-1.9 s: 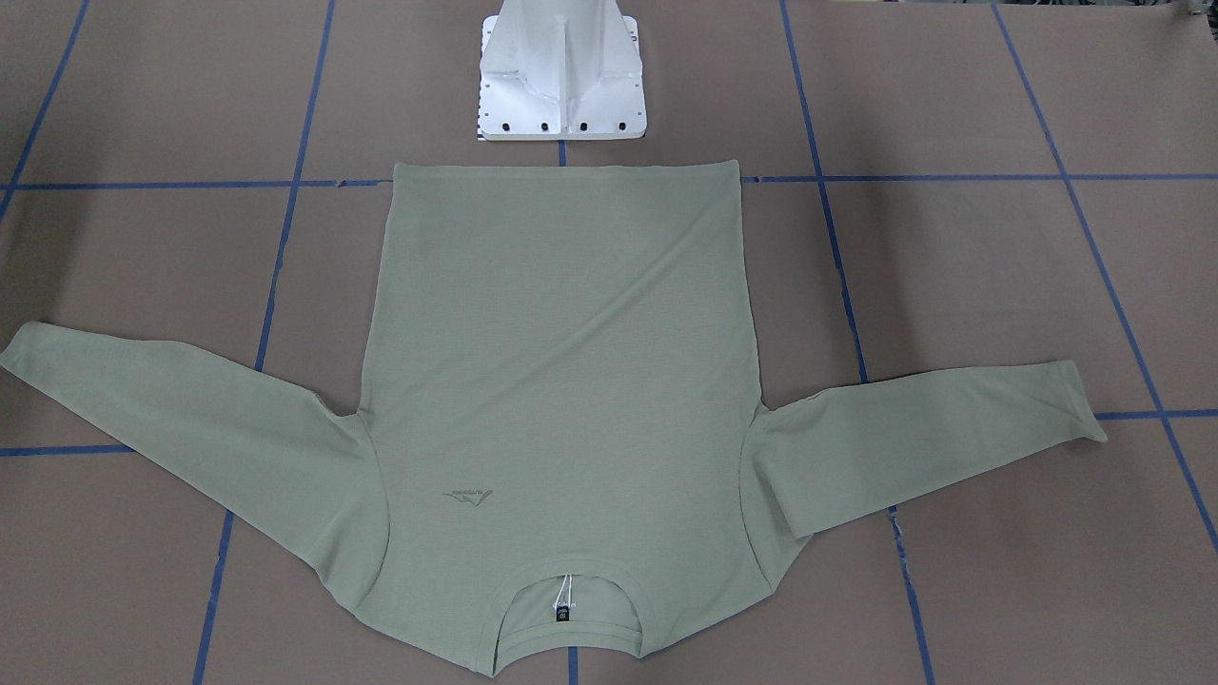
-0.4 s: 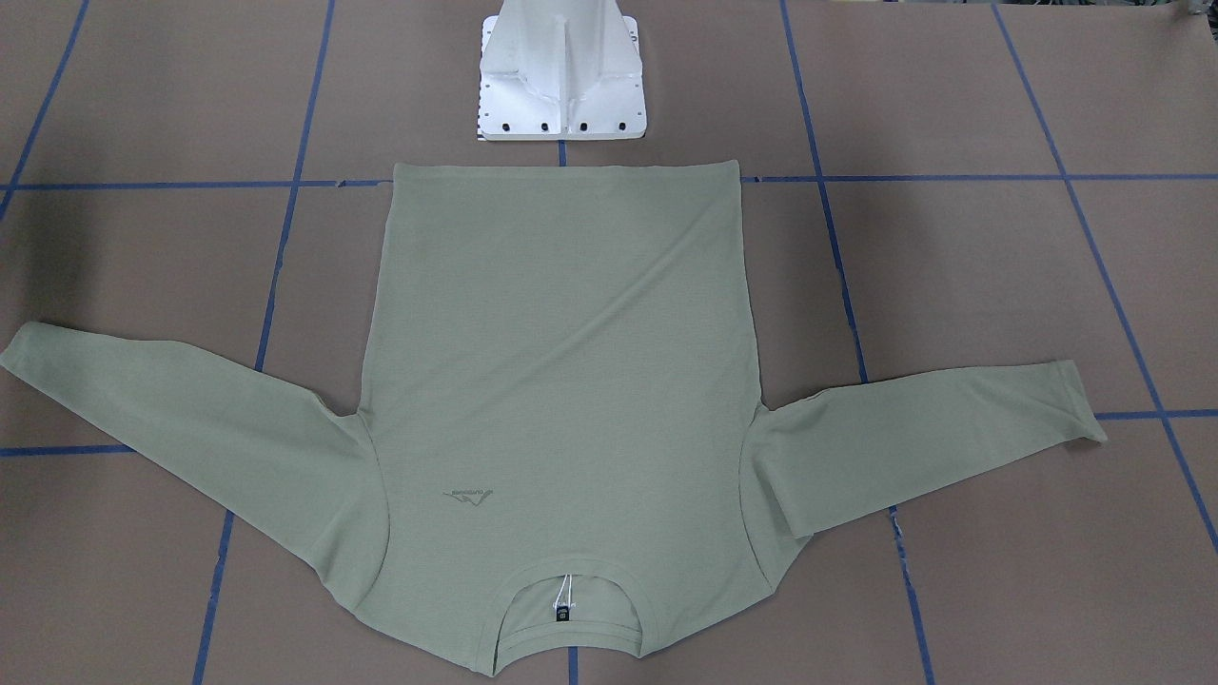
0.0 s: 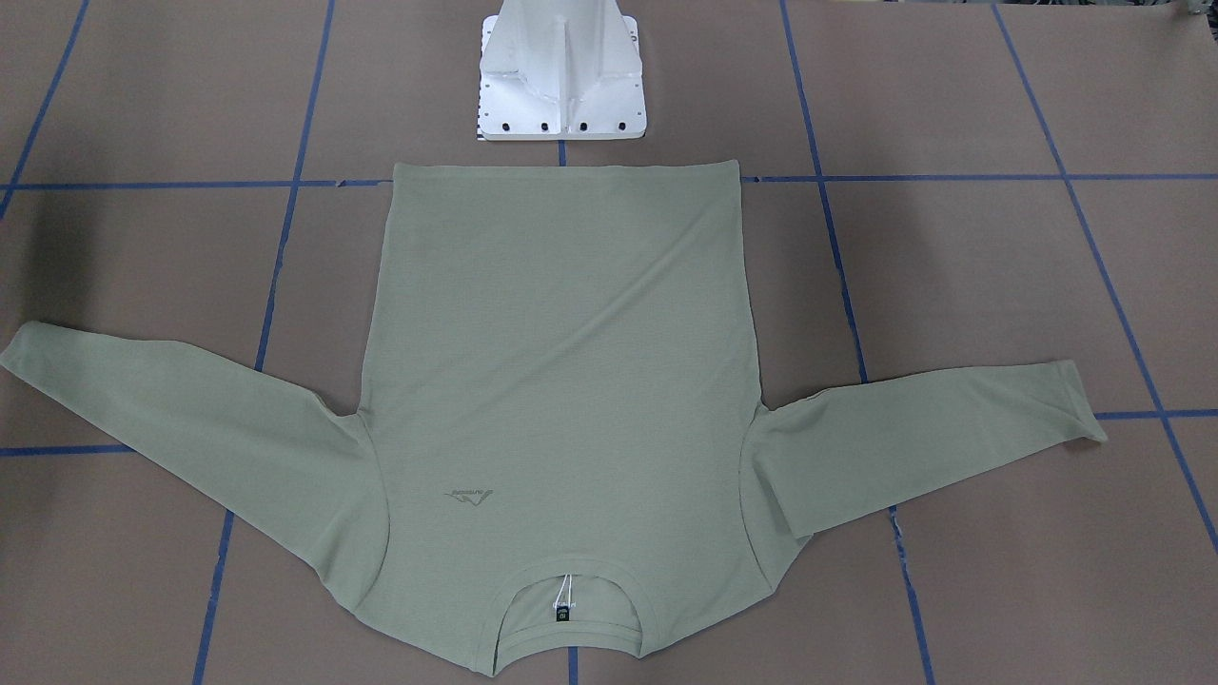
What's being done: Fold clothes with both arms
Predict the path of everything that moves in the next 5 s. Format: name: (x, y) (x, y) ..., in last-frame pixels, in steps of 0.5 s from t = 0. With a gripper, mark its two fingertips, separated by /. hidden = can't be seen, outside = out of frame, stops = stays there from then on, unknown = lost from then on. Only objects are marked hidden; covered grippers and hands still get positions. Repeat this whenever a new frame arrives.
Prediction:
robot's right gripper: outside outside (27, 345)/outside (49, 338)/outside (62, 340)/outside (56, 342)/(6, 352) (53, 340)/(8, 348) (41, 342)/(23, 345) (35, 341)/(32, 342) (73, 334)/(70, 335) (161, 371)/(158, 371)

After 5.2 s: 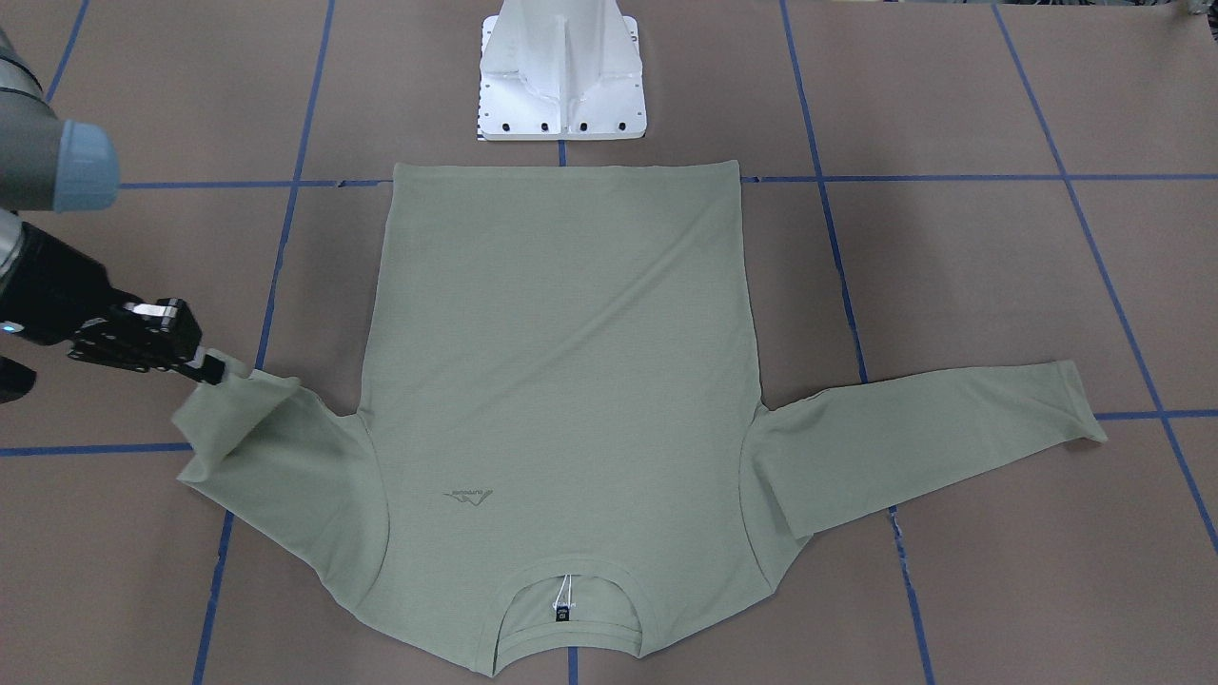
green long-sleeve shirt: (580, 419) (597, 417) (609, 417) stops
robot's left gripper: outside outside outside outside outside outside outside outside outside/(1216, 295) outside/(1166, 354) (1164, 378)/(1104, 386)
robot's right gripper: (217, 375)/(214, 376) (453, 332)/(449, 333) (626, 310)/(622, 311) (682, 343)/(679, 344) (709, 388)/(705, 389) (730, 392)/(727, 393) (753, 376)/(737, 382) (795, 355)/(728, 377) (737, 373)/(657, 389) (567, 387)/(483, 392) (392, 381)/(301, 391)

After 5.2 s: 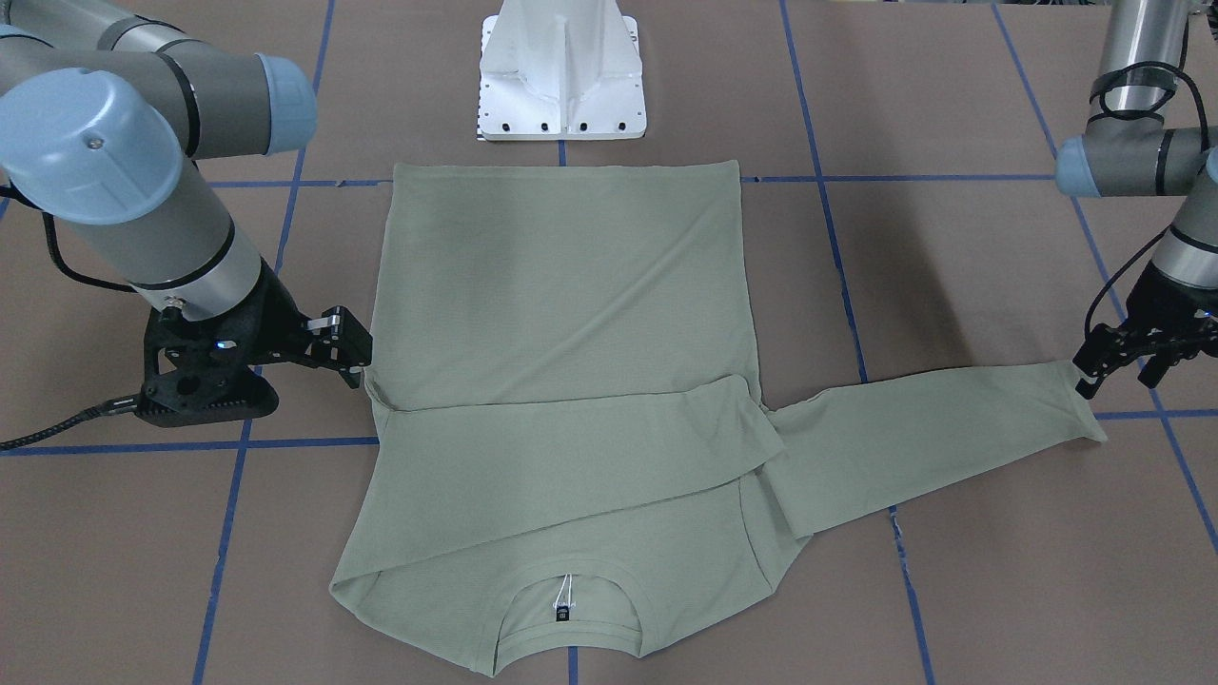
green long-sleeve shirt: (609, 417) (609, 417) (609, 417) (609, 417) (609, 417) (609, 417) (609, 417) (608, 417) (600, 417) (588, 417) (580, 416)
robot's left gripper: (1145, 383)/(1087, 393) (1118, 391)/(1060, 401) (1106, 408)/(1051, 418) (1104, 412)/(1054, 421) (1102, 412)/(1058, 421) (1096, 416)/(1060, 423) (1080, 422)/(1073, 424) (1073, 421)/(1072, 421) (1026, 398)/(1025, 398) (822, 379)/(821, 379) (688, 388)/(688, 388)
robot's right gripper: (359, 380)/(268, 391) (338, 375)/(247, 386) (338, 372)/(247, 385) (340, 372)/(248, 384) (341, 370)/(249, 383) (341, 370)/(249, 383) (339, 371)/(247, 383) (334, 373)/(240, 385) (323, 374)/(230, 386) (304, 362)/(211, 374) (238, 337)/(145, 350)

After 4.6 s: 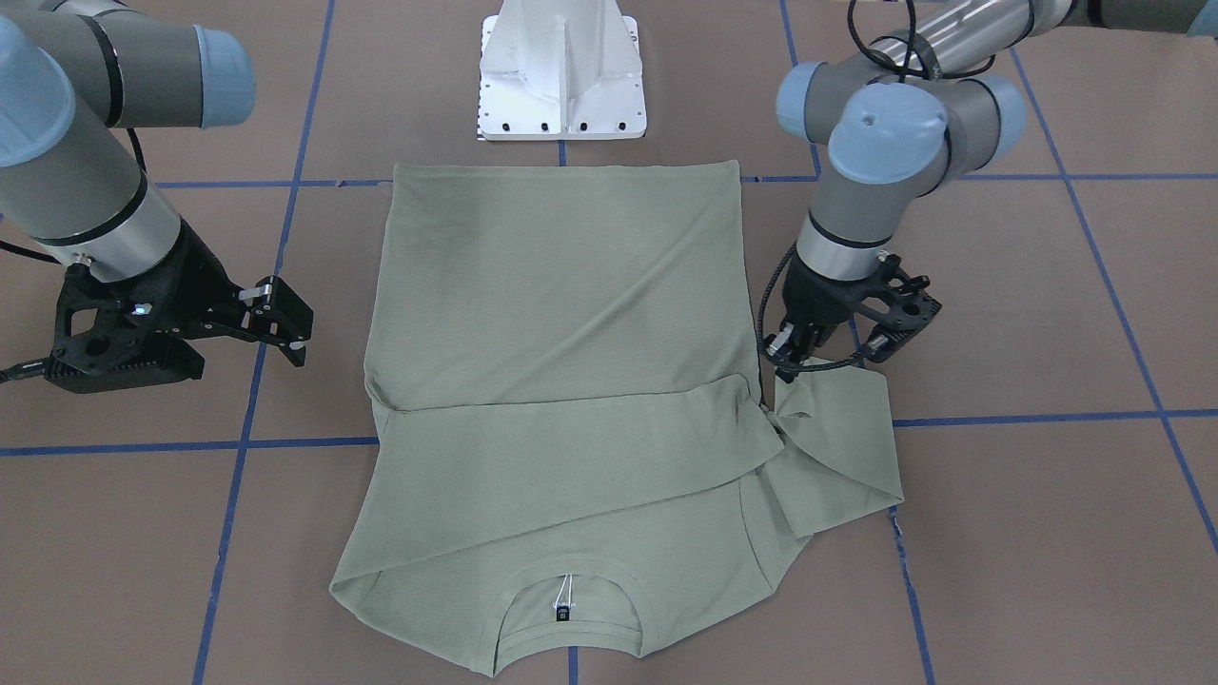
robot's left gripper: (791, 377)/(791, 378) (669, 390)/(668, 390) (505, 397)/(505, 398) (448, 375)/(447, 375) (412, 353)/(401, 363) (511, 327)/(455, 358) (741, 277)/(673, 292) (921, 270)/(845, 275) (1024, 279)/(941, 282) (1032, 282)/(950, 286) (1033, 283)/(951, 287)
robot's right gripper: (299, 359)/(207, 371) (218, 334)/(125, 348) (112, 327)/(16, 342) (73, 324)/outside (76, 324)/outside (94, 319)/outside (255, 310)/(167, 322) (415, 338)/(333, 346) (507, 376)/(434, 382) (527, 396)/(466, 403) (514, 410)/(476, 415)

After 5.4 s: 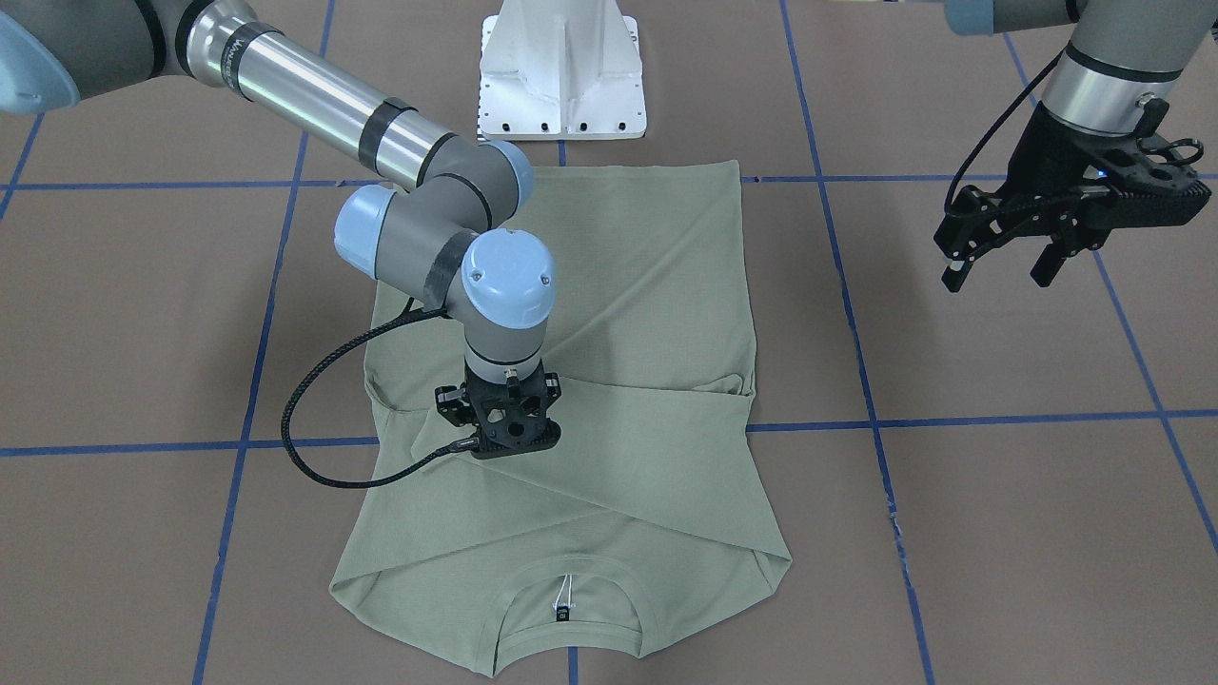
robot's left gripper: (1034, 283)/(952, 287) (1032, 283)/(951, 287) (1032, 282)/(950, 287) (1029, 281)/(948, 287) (1025, 281)/(944, 286) (1023, 281)/(943, 286) (1021, 280)/(941, 286) (1017, 280)/(937, 287) (1015, 280)/(935, 286) (1014, 276)/(933, 280) (1009, 275)/(928, 278)
robot's right gripper: (514, 425)/(481, 430) (515, 426)/(491, 430) (510, 426)/(491, 430) (502, 427)/(491, 429) (489, 424)/(486, 424) (435, 400)/(433, 400) (404, 380)/(402, 380) (405, 379)/(373, 382) (416, 363)/(343, 372) (445, 379)/(373, 388) (432, 389)/(360, 397)

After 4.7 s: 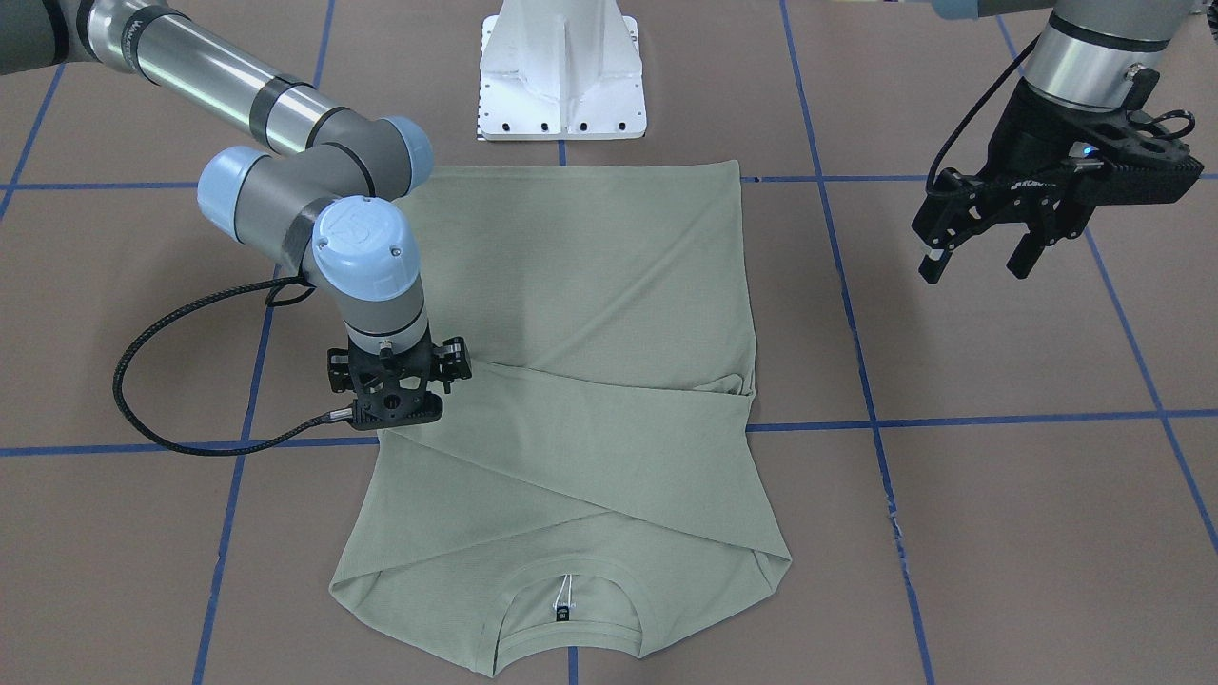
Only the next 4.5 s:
robot's left gripper: (1011, 276)/(930, 279) (995, 270)/(914, 272) (949, 256)/(874, 257) (914, 247)/(845, 247) (903, 232)/(834, 226) (895, 221)/(825, 214) (895, 216)/(825, 207) (895, 213)/(825, 203) (896, 212)/(825, 202) (872, 209)/(805, 203)
robot's right gripper: (444, 387)/(372, 395) (412, 370)/(339, 378) (392, 267)/(322, 273) (441, 212)/(377, 214) (436, 189)/(378, 188) (434, 182)/(379, 179) (429, 180)/(380, 177) (425, 179)/(385, 176) (409, 176)/(406, 176) (416, 167)/(412, 167)

